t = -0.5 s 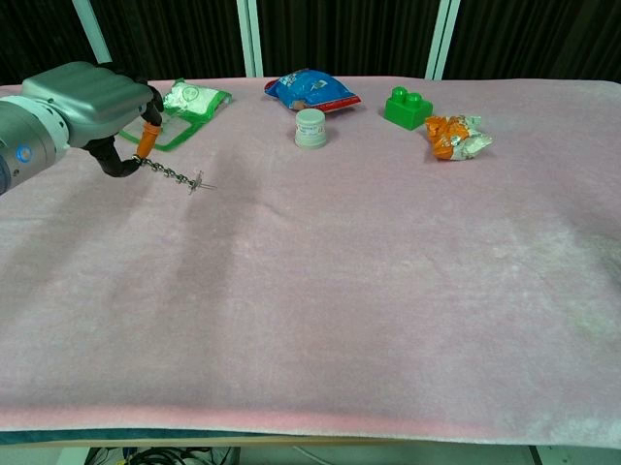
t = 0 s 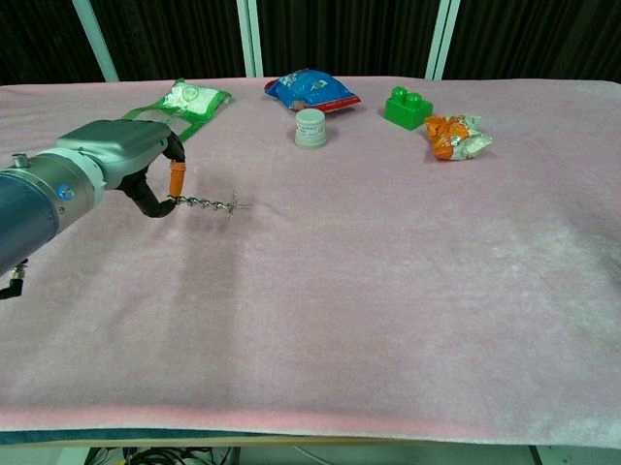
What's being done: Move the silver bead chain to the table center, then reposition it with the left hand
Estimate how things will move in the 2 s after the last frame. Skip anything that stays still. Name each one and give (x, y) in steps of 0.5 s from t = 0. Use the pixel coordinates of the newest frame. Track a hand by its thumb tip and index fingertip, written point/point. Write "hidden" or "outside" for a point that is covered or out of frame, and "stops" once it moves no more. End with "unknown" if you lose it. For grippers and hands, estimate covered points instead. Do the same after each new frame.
silver bead chain: (208, 203) (261, 201) (263, 220) (267, 228) (267, 228)
five-fingered robot hand: (172, 203)/(175, 196) (226, 201)/(227, 193) (231, 218)/(232, 211) (229, 225)/(242, 189) (210, 184)/(234, 130)

